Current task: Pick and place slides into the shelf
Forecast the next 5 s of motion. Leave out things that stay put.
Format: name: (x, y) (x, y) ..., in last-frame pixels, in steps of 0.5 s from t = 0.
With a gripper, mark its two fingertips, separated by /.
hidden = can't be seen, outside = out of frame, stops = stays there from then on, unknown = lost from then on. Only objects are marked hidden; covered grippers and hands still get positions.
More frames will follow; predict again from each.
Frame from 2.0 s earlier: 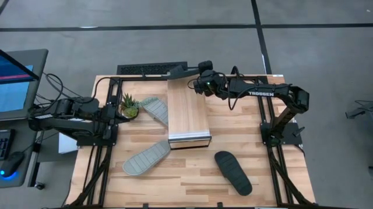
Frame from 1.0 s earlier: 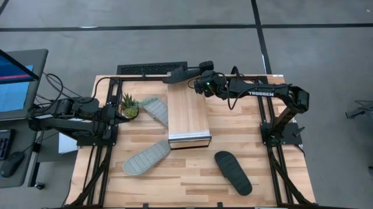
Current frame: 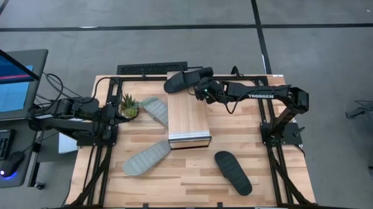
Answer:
robot's right gripper: (202, 82)/(201, 77) (203, 84)/(202, 80) (203, 85)/(202, 81) (203, 84)/(203, 80) (203, 79)/(203, 77) (189, 76)/(189, 76) (188, 93)/(188, 93) (183, 105)/(183, 105) (183, 99)/(183, 99) stops

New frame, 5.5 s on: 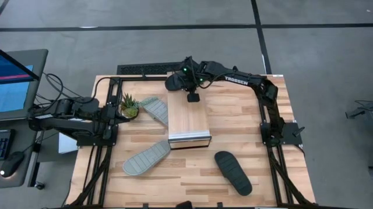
robot's right gripper: (183, 89)/(183, 89) (180, 85)/(180, 85) (179, 88)/(179, 88) (173, 77)/(173, 77) (210, 46)/(210, 46) (232, 59)/(232, 59) (218, 90)/(218, 90) (222, 106)/(222, 106) (233, 128)/(233, 128) (246, 143)/(247, 141) (247, 153)/(250, 148)

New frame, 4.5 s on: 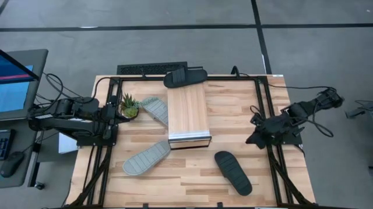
robot's right gripper: (246, 143)/(247, 141) (247, 153)/(250, 148) (235, 157)/(239, 152) (229, 158)/(233, 151) (226, 154)/(230, 148) (230, 156)/(234, 150) (238, 163)/(242, 157) (245, 176)/(249, 170) (248, 180)/(252, 175) (246, 189)/(250, 183) (247, 190)/(251, 183)

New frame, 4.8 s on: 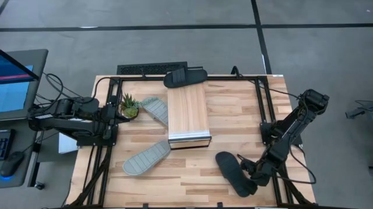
black slide sandal: (233, 174) (233, 174) (234, 174) (233, 174) (232, 173) (233, 174) (231, 176) (234, 167) (239, 133) (236, 101) (219, 85)
robot's right gripper: (246, 190)/(250, 184) (248, 187)/(252, 181) (247, 187)/(251, 180) (244, 178)/(248, 172) (240, 179)/(243, 173) (244, 185)/(247, 178) (239, 191)/(242, 184) (239, 184)/(240, 183) (252, 141)/(253, 140) (244, 110)/(245, 109) (229, 88)/(230, 86)

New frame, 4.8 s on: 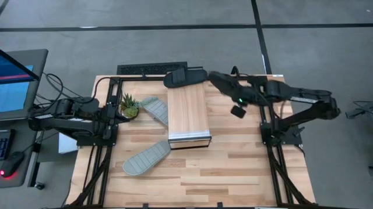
black slide sandal: (228, 86) (206, 84) (188, 82) (186, 82) (188, 85) (187, 84) (186, 88) (186, 92) (186, 93) (186, 94) (187, 97)
robot's right gripper: (237, 97)/(238, 95) (216, 83)/(217, 81) (205, 85)/(205, 84) (204, 85)/(204, 83) (203, 86)/(203, 85) (204, 84)/(204, 83) (202, 88)/(202, 83) (200, 92)/(200, 87) (200, 95)/(199, 88) (198, 101)/(197, 92) (198, 102)/(198, 93)

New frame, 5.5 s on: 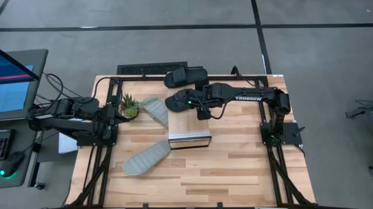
black slide sandal: (187, 99) (187, 100) (186, 98) (186, 98) (187, 97) (187, 96) (189, 92) stops
robot's right gripper: (199, 103)/(198, 93) (198, 98)/(198, 94) (192, 114)/(192, 114) (189, 115)/(189, 115) (185, 111)/(185, 111) (183, 102)/(183, 102) (183, 97)/(183, 97) (180, 104)/(180, 104) (180, 80)/(180, 80) (198, 77)/(198, 77) (216, 90)/(216, 90)

